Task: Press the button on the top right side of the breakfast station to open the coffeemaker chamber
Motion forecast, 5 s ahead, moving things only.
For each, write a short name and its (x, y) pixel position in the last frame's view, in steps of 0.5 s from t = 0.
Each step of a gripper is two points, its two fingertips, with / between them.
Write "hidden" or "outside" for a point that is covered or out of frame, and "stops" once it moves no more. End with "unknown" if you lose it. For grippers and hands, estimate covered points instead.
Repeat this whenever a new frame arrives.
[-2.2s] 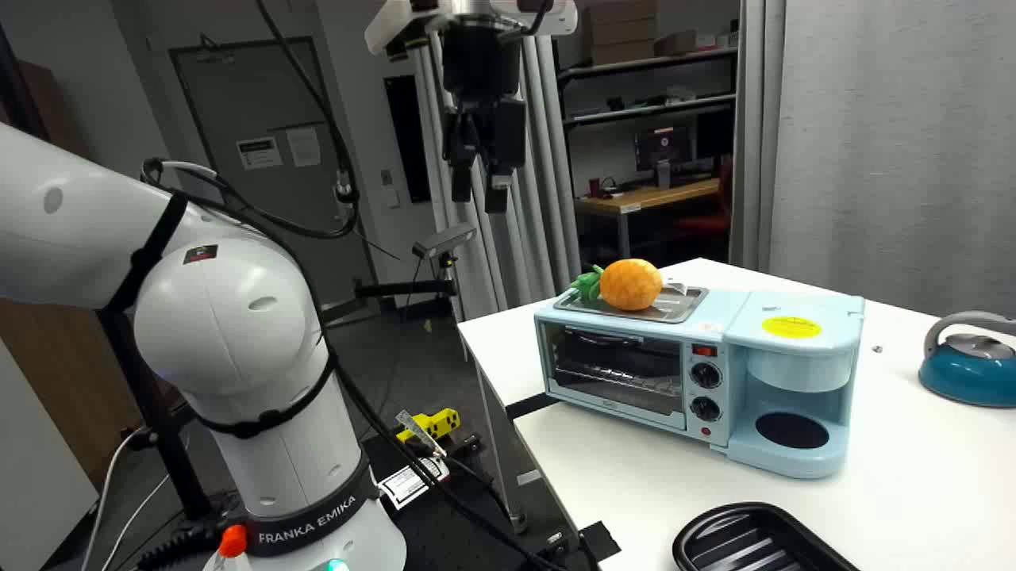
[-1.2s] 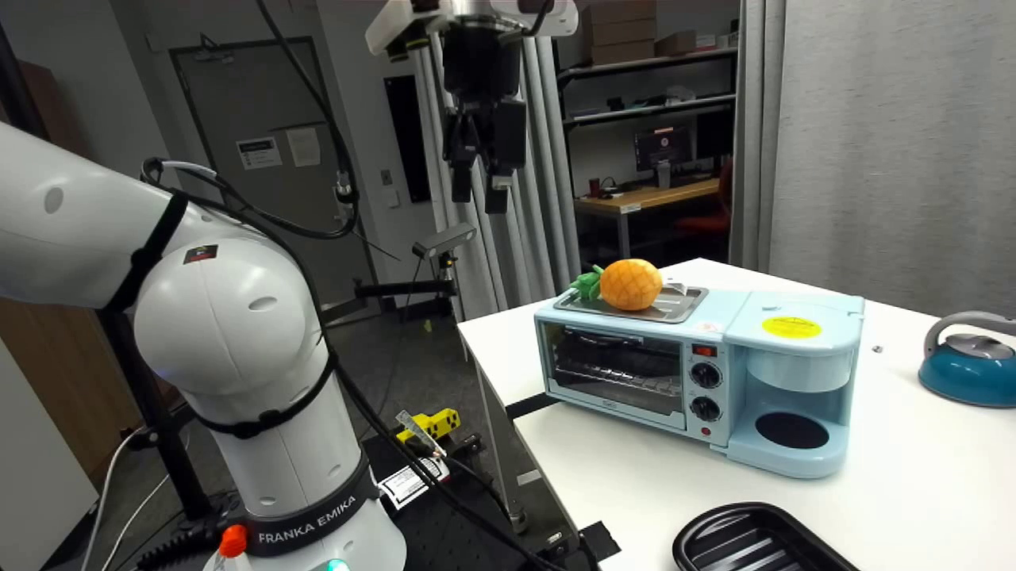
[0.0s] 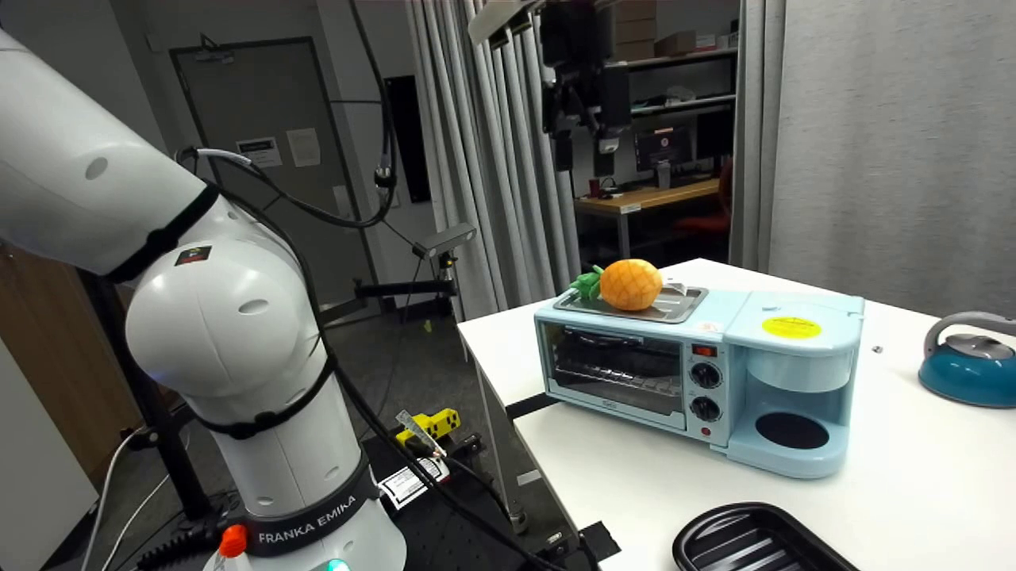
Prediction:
gripper: (603, 176)/(567, 171) (677, 156)/(636, 154) (746, 167)/(699, 163) (775, 195)/(728, 188) (779, 197)/(731, 190) (777, 205)/(730, 197) (773, 228)/(728, 219) (784, 248)/(741, 238) (784, 272)/(751, 261) (772, 284)/(762, 281) (766, 293)/(765, 293)

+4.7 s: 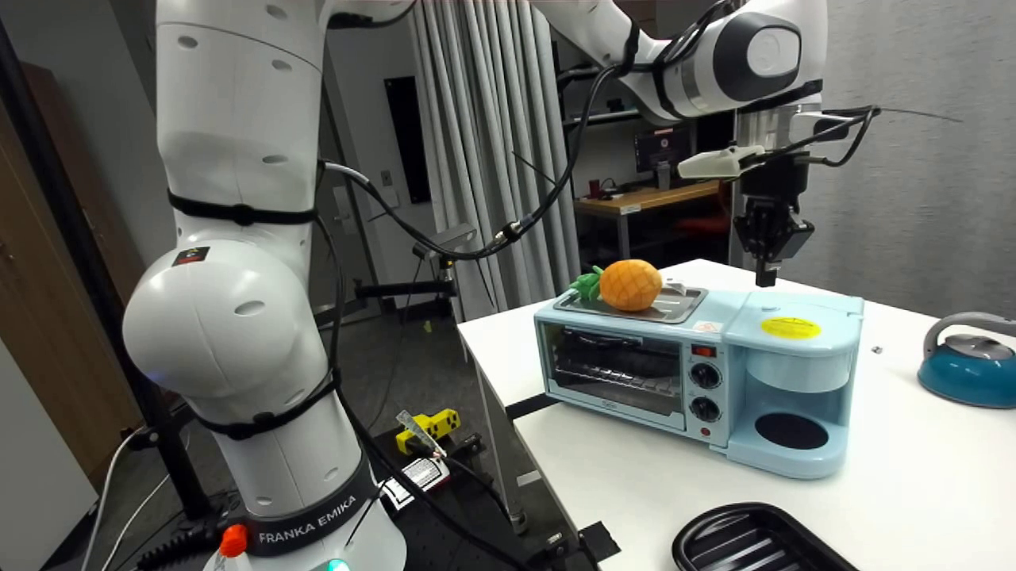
light blue coffeemaker chamber: (800, 366) (800, 366) (800, 366) (800, 366) (800, 366) (800, 366) (800, 367) (805, 369) (829, 374) (848, 377) (848, 377)
gripper: (767, 285)/(766, 285) (766, 297)/(766, 297) (777, 305)/(777, 305) (781, 307)/(781, 307) (782, 308)/(781, 308) (782, 308)/(782, 308) (783, 308)/(783, 308) (783, 308)/(783, 308) (782, 312)/(781, 312) (777, 320)/(777, 319) (766, 322)/(766, 322)

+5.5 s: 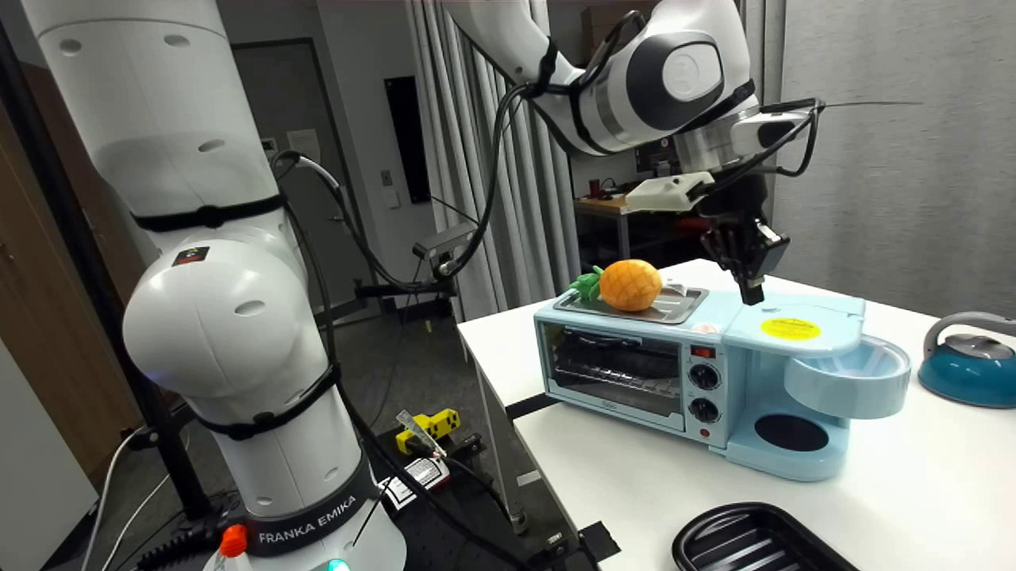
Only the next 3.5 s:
gripper: (754, 302)/(754, 302) (745, 289)/(729, 284) (752, 280)/(710, 269) stops

